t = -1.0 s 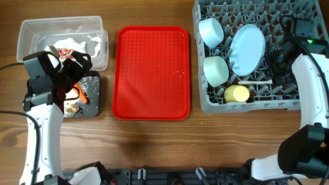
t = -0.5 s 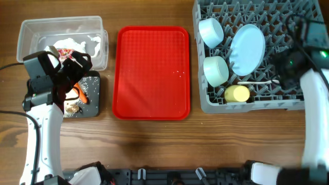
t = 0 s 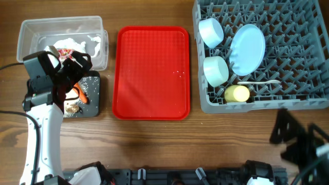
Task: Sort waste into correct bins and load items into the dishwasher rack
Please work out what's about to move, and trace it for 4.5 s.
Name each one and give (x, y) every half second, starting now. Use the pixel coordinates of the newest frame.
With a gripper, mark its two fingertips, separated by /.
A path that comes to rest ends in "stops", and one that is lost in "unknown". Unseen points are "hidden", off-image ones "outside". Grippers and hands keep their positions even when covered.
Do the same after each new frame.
robot's left gripper: (73, 74)/(89, 56) (73, 74)/(89, 56) (73, 74)/(89, 56) (73, 74)/(89, 56) (73, 74)/(89, 56) (64, 71)/(86, 58) (85, 88)/(113, 90) (87, 95)/(113, 97) stops
robot's right gripper: (282, 111)/(313, 125) (261, 81)/(294, 85) (236, 88)/(263, 87) (229, 96)/(256, 92) stops

